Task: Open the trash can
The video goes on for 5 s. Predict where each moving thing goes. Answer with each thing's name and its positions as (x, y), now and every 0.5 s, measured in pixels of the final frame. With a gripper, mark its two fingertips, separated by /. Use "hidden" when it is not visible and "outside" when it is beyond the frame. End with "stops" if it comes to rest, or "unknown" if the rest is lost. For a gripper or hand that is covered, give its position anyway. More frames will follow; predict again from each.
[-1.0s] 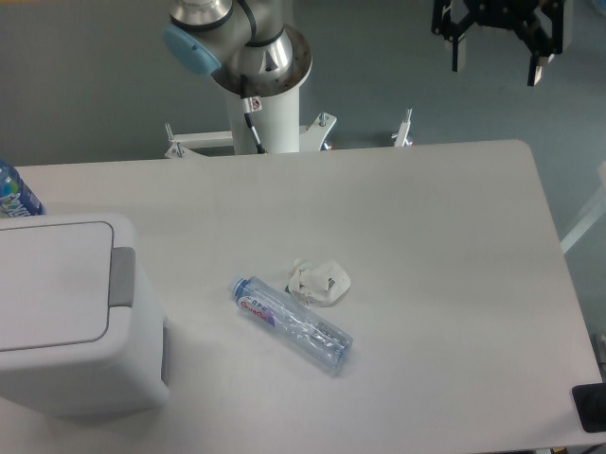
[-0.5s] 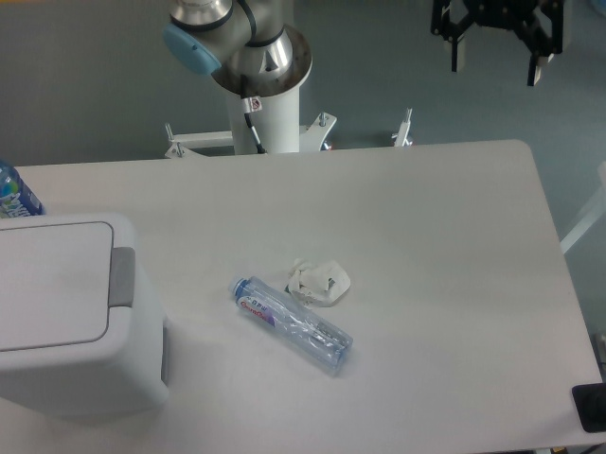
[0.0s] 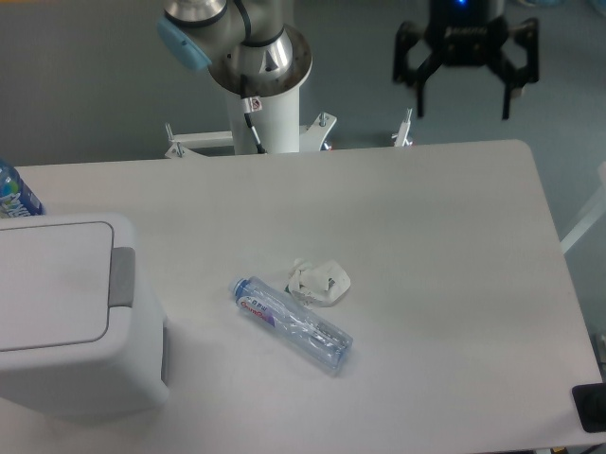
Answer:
gripper: (501, 116)/(422, 116) (402, 191)/(324, 197) (288, 259)/(210, 260) (230, 277)/(152, 275) (216, 280)/(140, 277) (212, 284)/(137, 281) (213, 287)/(138, 284) stops

